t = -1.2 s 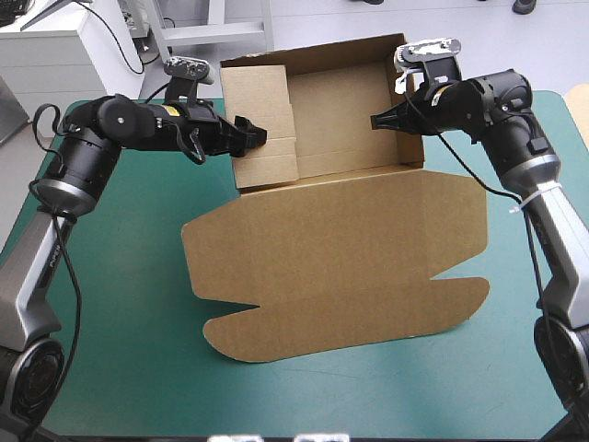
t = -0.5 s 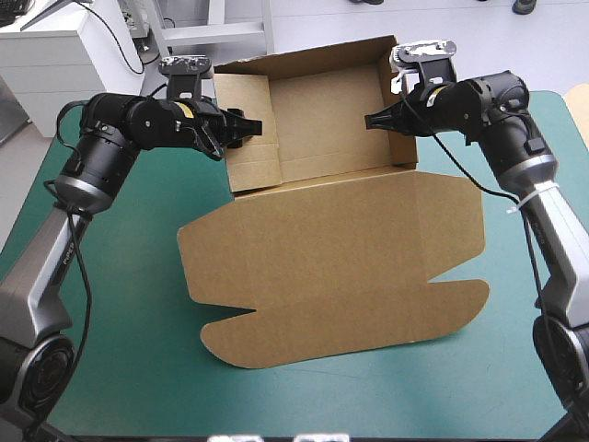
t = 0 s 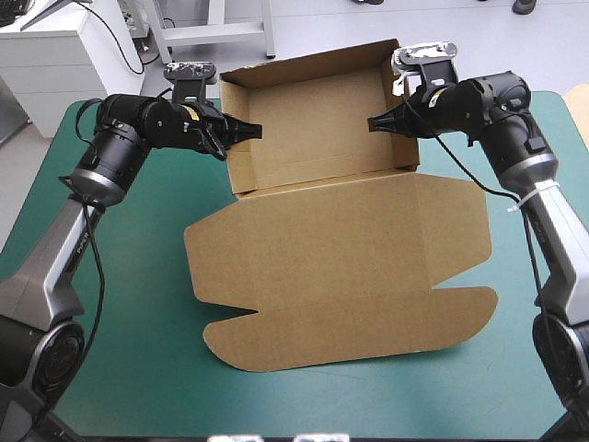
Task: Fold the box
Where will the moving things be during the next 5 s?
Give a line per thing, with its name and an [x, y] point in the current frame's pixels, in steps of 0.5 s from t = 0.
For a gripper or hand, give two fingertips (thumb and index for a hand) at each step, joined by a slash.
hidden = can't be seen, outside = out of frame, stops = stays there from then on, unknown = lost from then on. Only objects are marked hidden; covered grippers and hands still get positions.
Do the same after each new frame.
brown cardboard box: [336, 219] [333, 271] [334, 282] [333, 284] [334, 282] [334, 281] [334, 281] [345, 289] [378, 279] [452, 238] [511, 236]
left gripper: [261, 132]/[245, 140] [267, 168]/[250, 177] [276, 179]/[256, 189] [283, 180]/[266, 195] [282, 175]/[270, 190] [250, 159]/[238, 163] [205, 240]/[195, 239] [178, 308]/[168, 305] [164, 337]/[153, 333] stops
right gripper: [369, 124]/[387, 132] [362, 163]/[383, 170] [359, 178]/[381, 186] [358, 183]/[382, 196] [359, 176]/[374, 193] [366, 161]/[376, 177] [362, 166]/[373, 183] [357, 175]/[374, 189] [378, 166]/[402, 175] [470, 133]/[492, 141] [553, 132]/[575, 140]
human hand: outside outside outside outside outside outside [244, 35]/[251, 38] [127, 87]/[132, 92] [9, 139]/[11, 146] outside outside

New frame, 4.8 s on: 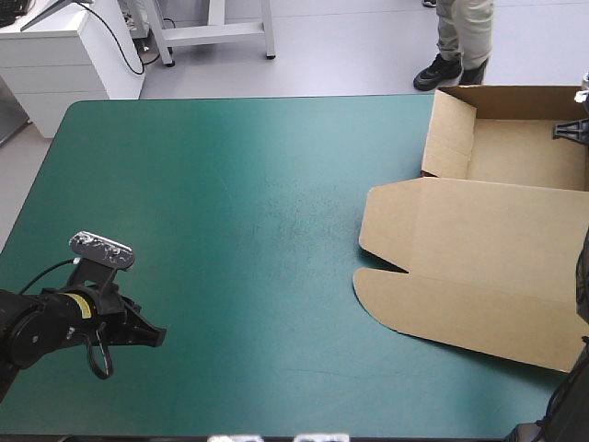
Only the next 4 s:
brown cardboard box: [504, 234] [524, 241] [521, 242] [518, 242] stops
left gripper: [164, 338]/[153, 333] [165, 338]/[154, 333] [166, 337]/[155, 332] [168, 336]/[156, 331] [167, 334]/[156, 329] [163, 334]/[147, 317] [160, 350]/[140, 312] [164, 380]/[149, 337] [167, 410]/[156, 362]
right gripper: [553, 132]/[575, 140] outside outside outside [422, 141]/[443, 149] [394, 204]/[415, 203] [420, 283]/[437, 267] [442, 352]/[458, 312] [465, 421]/[479, 355]

